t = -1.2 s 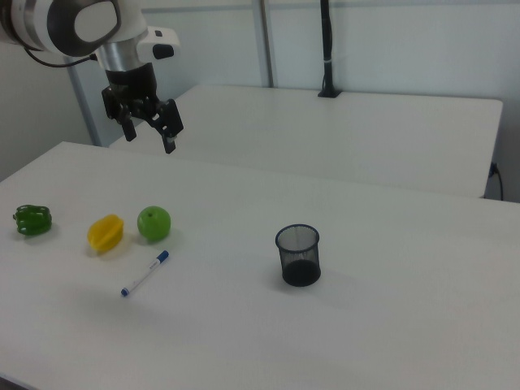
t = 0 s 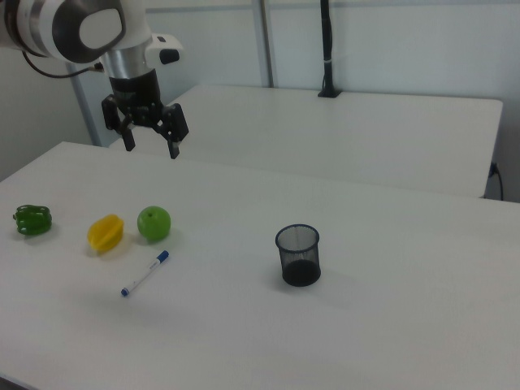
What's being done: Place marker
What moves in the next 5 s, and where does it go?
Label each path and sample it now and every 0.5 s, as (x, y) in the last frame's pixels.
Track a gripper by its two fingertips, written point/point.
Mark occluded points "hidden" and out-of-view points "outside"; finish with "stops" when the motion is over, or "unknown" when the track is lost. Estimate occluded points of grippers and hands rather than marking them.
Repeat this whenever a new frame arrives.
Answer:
white marker with blue cap: (145, 273) (145, 273) (145, 273) (145, 273) (146, 273) (147, 274) (148, 274) (149, 266) (150, 234) (152, 202) (185, 190)
gripper: (175, 156)/(134, 150) (174, 178)/(132, 174) (168, 212)/(132, 206) (173, 237)/(143, 228) (177, 256)/(149, 248) (174, 267)/(153, 262) (166, 265)/(161, 264) (167, 264)/(162, 263) (177, 234)/(172, 232) (172, 186)/(166, 185) (191, 177)/(185, 175)

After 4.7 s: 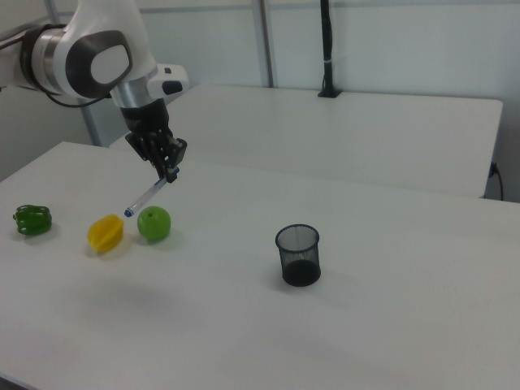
white marker with blue cap: (152, 192) (201, 189) (243, 193) (270, 208) (297, 224) (307, 230) (302, 229) (304, 250) stops
gripper: (173, 180)/(167, 179) (208, 175)/(202, 173) (274, 164)/(267, 163) (316, 173)/(310, 171) (326, 202)/(320, 200) (324, 211)/(318, 209) (316, 208)/(310, 206) (324, 209)/(299, 202) (320, 207)/(288, 196) (267, 178)/(231, 164) (207, 160)/(176, 140)

